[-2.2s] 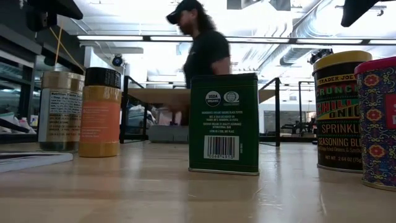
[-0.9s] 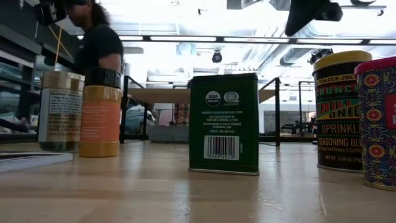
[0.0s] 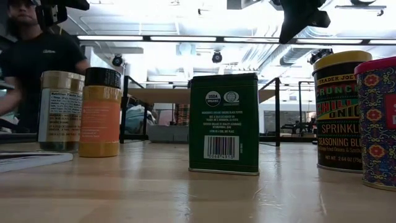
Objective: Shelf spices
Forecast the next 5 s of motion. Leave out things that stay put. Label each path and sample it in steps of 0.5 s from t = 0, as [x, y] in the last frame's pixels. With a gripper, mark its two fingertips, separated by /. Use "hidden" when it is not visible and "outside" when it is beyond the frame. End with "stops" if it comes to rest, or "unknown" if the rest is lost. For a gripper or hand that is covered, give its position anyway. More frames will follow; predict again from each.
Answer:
robot's left gripper: [88, 8]/[88, 8] [88, 9]/[88, 9] [90, 9]/[90, 9] [91, 6]/[91, 6] [92, 3]/[92, 3] outside outside [125, 11]/[125, 11] [110, 10]/[110, 8] [53, 12]/outside [35, 6]/outside
robot's right gripper: [281, 44]/[281, 44] [279, 43]/[279, 43] [279, 43]/[279, 43] [278, 43]/[278, 43] [276, 42]/[276, 42] [275, 41]/[275, 41] [275, 41]/[275, 41] [292, 57]/[292, 57] outside outside outside

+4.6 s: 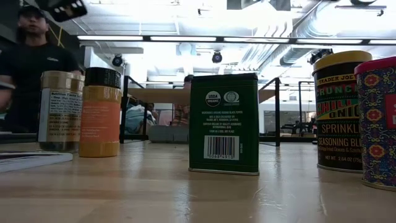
green pepper tin: [224, 124] [224, 124] [224, 124] [224, 124] [224, 124] [223, 84] [224, 26] [231, 20] [249, 64] [248, 73] [247, 79]
robot's left gripper: [41, 8]/outside [34, 6]/outside [42, 22]/outside [39, 35]/outside [44, 35]/outside [49, 35]/[7, 5] [37, 12]/outside outside outside [120, 1]/outside outside
robot's right gripper: outside outside outside [208, 24]/[213, 57] [204, 54]/[215, 80] [228, 105]/[234, 111] [241, 2]/[245, 11] [228, 18]/[236, 20] [246, 61]/[253, 61] [241, 68]/[248, 69] [244, 74]/[252, 74]

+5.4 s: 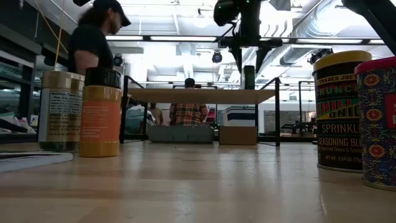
robot's left gripper: outside outside outside outside outside outside outside outside outside [82, 16]/[43, 1] [63, 11]/outside
robot's right gripper: [241, 74]/[256, 74] [244, 59]/[260, 60] outside/[264, 12] outside outside/[390, 0] outside outside outside outside/[312, 2] outside/[283, 14] outside

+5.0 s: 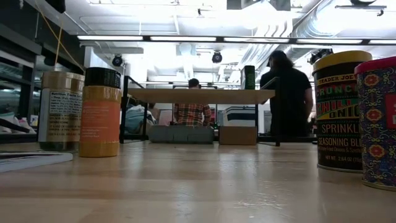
yellow-lidded seasoning can: [345, 111] [345, 111] [345, 111] [342, 112] [340, 112] [329, 114] [306, 115] [282, 117] [263, 96] [244, 69] [225, 41]
robot's left gripper: [63, 12]/outside outside outside outside outside outside outside outside outside outside outside
robot's right gripper: outside outside outside/[342, 8] [315, 35]/[346, 46] [320, 52]/[367, 55] [302, 74]/[351, 76] [280, 83]/[323, 84] [261, 108]/[297, 106] [252, 113]/[281, 111] [232, 56]/[258, 59] [214, 12]/[229, 19]

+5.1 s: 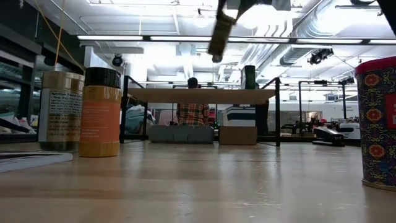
yellow-lidded seasoning can: [221, 36] [232, 66] [232, 74] [231, 74] [231, 74] [231, 74] [229, 74] [226, 74] [220, 74] stops
robot's right gripper: [218, 20]/[231, 26] [230, 53]/[240, 56] [225, 63]/[235, 66] [226, 62]/[236, 65] [226, 62]/[235, 65] [225, 61]/[234, 65] [228, 63]/[238, 64] [222, 60]/[233, 64] [228, 61]/[241, 66] [231, 38]/[245, 51] outside/[256, 19]

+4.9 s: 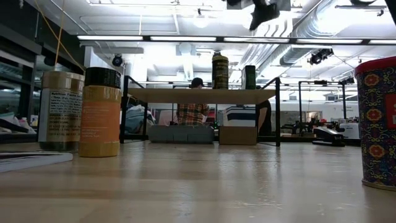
gold-lidded glass spice jar: [61, 111] [61, 111] [61, 111] [61, 111] [61, 111] [61, 111] [61, 111] [61, 111] [83, 112] [106, 112] [110, 112]
black-lidded orange spice jar: [101, 113] [101, 113] [101, 113] [101, 113] [101, 113] [101, 113] [101, 113] [101, 113] [121, 112] [140, 111] [144, 111]
robot's left gripper: outside outside outside outside [56, 20]/outside [60, 49]/[39, 27] [57, 67]/[45, 58] [34, 99]/[16, 100] [65, 105]/[58, 102] [87, 90]/[80, 77] [105, 49]/[95, 35]
robot's right gripper: [235, 4]/[251, 30] outside outside outside outside outside outside/[289, 20] outside/[262, 25] outside/[251, 33] outside/[249, 33] outside/[251, 34]

